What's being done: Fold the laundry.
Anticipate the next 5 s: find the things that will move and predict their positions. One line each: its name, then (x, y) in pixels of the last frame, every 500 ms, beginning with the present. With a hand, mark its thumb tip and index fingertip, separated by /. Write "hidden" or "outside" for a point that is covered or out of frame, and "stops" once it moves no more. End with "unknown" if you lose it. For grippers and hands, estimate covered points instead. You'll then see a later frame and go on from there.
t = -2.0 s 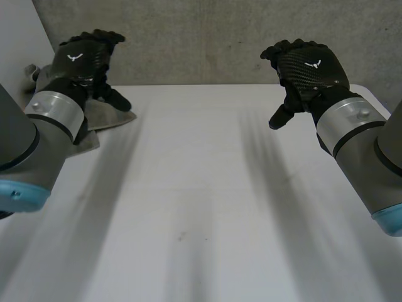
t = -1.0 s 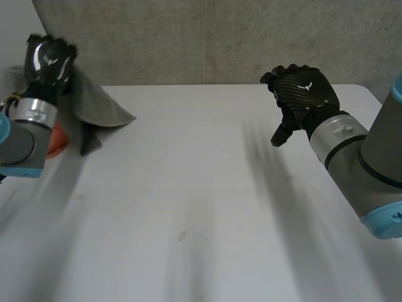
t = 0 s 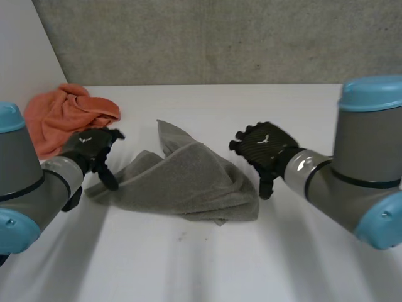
gray towel: (181, 179) (181, 179) (181, 175) (177, 98) (181, 106) (188, 140) (192, 164) (193, 163) (199, 153) (202, 157) (189, 150)
left robot hand: (115, 187)/(123, 137) (111, 211)/(119, 182) (104, 160)/(108, 145) (90, 50)/(93, 33) (98, 28)/(104, 9) (111, 32)/(124, 11) (130, 43)/(143, 18) (134, 51)/(148, 25) (136, 44)/(149, 18) (151, 64)/(169, 28) (138, 56)/(155, 27)
right robot hand: (264, 196)/(231, 146) (242, 199)/(210, 156) (247, 220)/(223, 181) (256, 99)/(243, 67) (249, 97)/(233, 62) (238, 133)/(217, 92) (225, 151)/(203, 113) (248, 99)/(241, 88) (311, 66)/(300, 43) (250, 141)/(226, 108) (258, 104)/(250, 92)

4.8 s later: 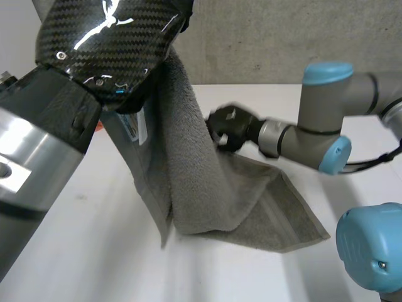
gray towel: (200, 167) (172, 125) (178, 130) (186, 145) (203, 70) (242, 172) (248, 171) (242, 172) (237, 173) (231, 174) (227, 167)
left robot hand: (156, 79)/(176, 41) (112, 21)/(122, 7) (136, 47)/(150, 18) (157, 79)/(175, 37) (146, 50)/(161, 29) (173, 160)/(183, 140) (163, 159)/(173, 138) (151, 149)/(160, 129) (138, 139)/(148, 120) (126, 129)/(136, 110) (123, 156)/(135, 131)
right robot hand: (221, 148)/(211, 136) (313, 38)/(308, 26) (266, 119)/(242, 78) (215, 146)/(203, 123) (258, 87)/(248, 67) (274, 178)/(260, 154) (325, 192)/(309, 142) (330, 173)/(313, 133) (336, 154)/(318, 124) (341, 135)/(322, 115) (342, 157)/(323, 133)

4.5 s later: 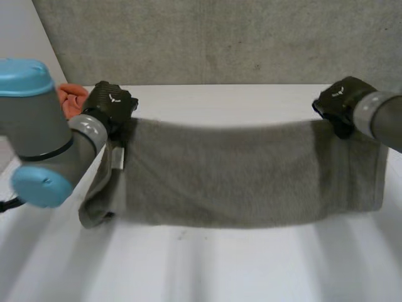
gray towel: (231, 174) (227, 167) (223, 161) (220, 156) (220, 156) (225, 168) (229, 180) (228, 179) (225, 172) stops
left robot hand: (126, 129)/(136, 110) (123, 156)/(135, 131) (119, 182)/(134, 152) (116, 204)/(133, 169) (117, 207)/(126, 174) (122, 189)/(130, 163) (126, 171)/(135, 152) (130, 143)/(138, 120) (135, 121)/(141, 86) (137, 147)/(143, 100) (139, 174)/(146, 113)
right robot hand: (341, 135)/(322, 115) (342, 157)/(323, 133) (344, 178)/(323, 151) (346, 194)/(325, 165) (351, 191)/(332, 164) (346, 181)/(325, 157) (341, 172)/(318, 150) (332, 148)/(313, 117) (325, 126)/(315, 84) (345, 156)/(337, 129) (364, 185)/(359, 174)

